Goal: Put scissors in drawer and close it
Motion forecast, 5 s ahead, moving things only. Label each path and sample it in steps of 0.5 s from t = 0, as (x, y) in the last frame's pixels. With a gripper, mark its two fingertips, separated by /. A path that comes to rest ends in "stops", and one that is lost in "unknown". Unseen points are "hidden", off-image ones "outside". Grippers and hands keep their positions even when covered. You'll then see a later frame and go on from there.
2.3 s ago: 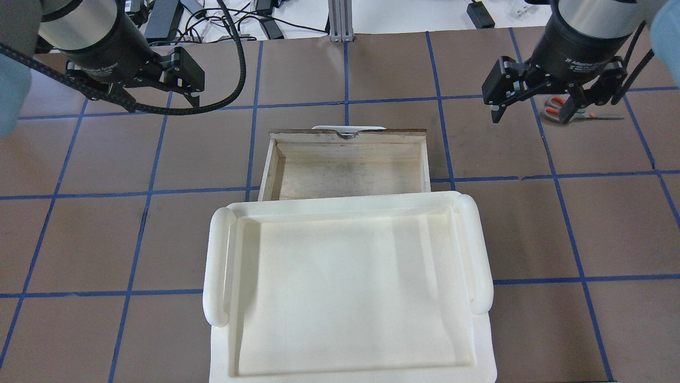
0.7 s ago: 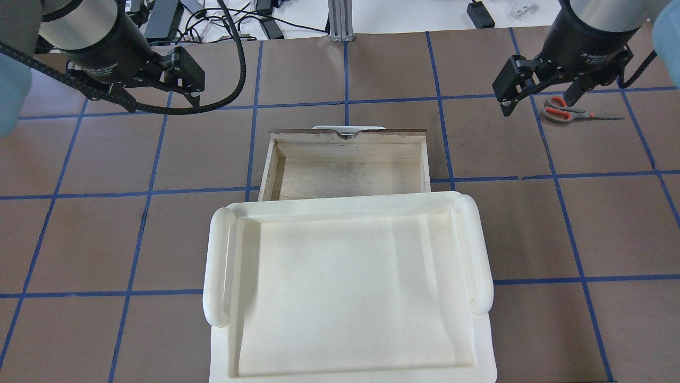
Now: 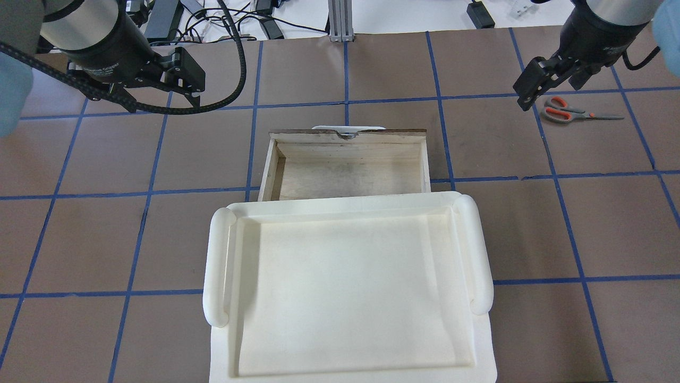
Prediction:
right gripper: (524, 109)/(576, 88) (558, 110)/(580, 93) (596, 114)/(614, 108) (601, 120)/(619, 115) (602, 128)/(620, 121) (600, 126)/(618, 119) (598, 125)/(615, 118) (591, 129)/(599, 110) (588, 131)/(592, 107) (583, 128)/(584, 105) (582, 118)/(582, 107)

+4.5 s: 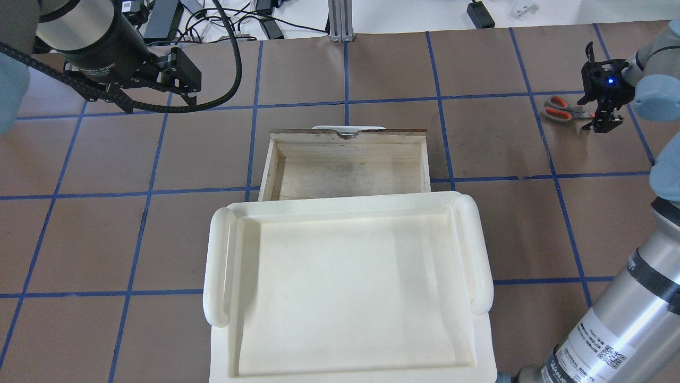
orange and grey scissors: (577, 112) (575, 110) (576, 93) (531, 83) (477, 74) (402, 97) (356, 121) (340, 142) (333, 163) (333, 168) (336, 179)
right gripper: (583, 129)/(584, 105) (582, 118)/(582, 107) (581, 100)/(581, 91) (538, 93)/(539, 84) (485, 89)/(488, 78) (406, 114)/(408, 103) (359, 140)/(360, 127) (346, 159)/(347, 146) (339, 179)/(340, 165) (339, 185)/(339, 170) (339, 179)/(342, 160)

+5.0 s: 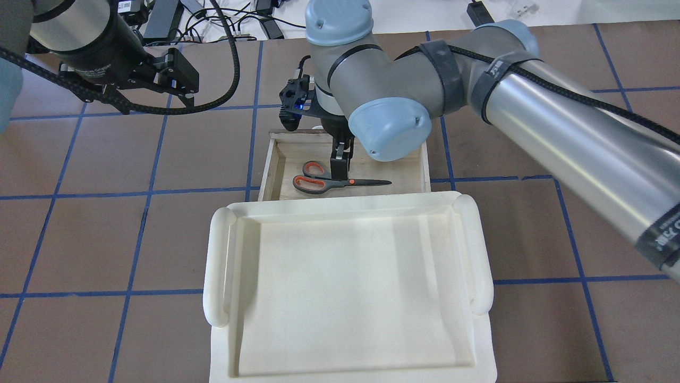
orange and grey scissors: (336, 180) (336, 180) (336, 180) (336, 180) (336, 180) (336, 180) (336, 180) (336, 180) (336, 180) (334, 184) (332, 196)
wooden drawer with white handle: (346, 170) (346, 170) (346, 170) (346, 170) (346, 170) (346, 170) (346, 170) (346, 170) (346, 171) (345, 174) (343, 187)
left gripper: (125, 113)/(190, 107) (162, 116)/(222, 111) (198, 117)/(253, 114) (247, 108)/(297, 104) (304, 104)/(349, 101) (322, 111)/(367, 108) (326, 120)/(372, 117) (328, 126)/(374, 124) (329, 129)/(375, 127) (327, 132)/(376, 130) (324, 146)/(376, 144)
right gripper: (339, 179)/(342, 160) (388, 133)/(418, 120) (434, 92)/(488, 86) (455, 96)/(515, 96) (465, 104)/(531, 109) (456, 105)/(522, 112) (452, 103)/(516, 107) (453, 103)/(517, 105) (450, 107)/(513, 109) stops

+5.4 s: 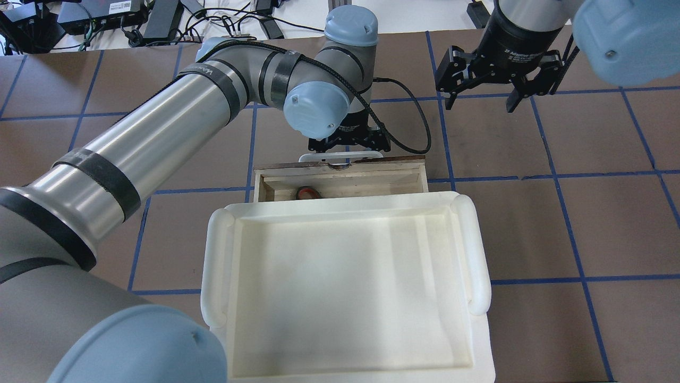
wooden drawer with white handle: (341, 198) (341, 214) (343, 236) hidden hidden hidden hidden hidden hidden hidden hidden
left gripper: (321, 157)/(376, 155) (316, 171)/(371, 169) (312, 188)/(362, 186) (306, 197)/(359, 196) (282, 173)/(339, 172) (253, 139)/(313, 136) (223, 105)/(287, 101) (169, 106)/(233, 104) (136, 113)/(201, 109) (131, 129)/(199, 123) (138, 132)/(204, 126)

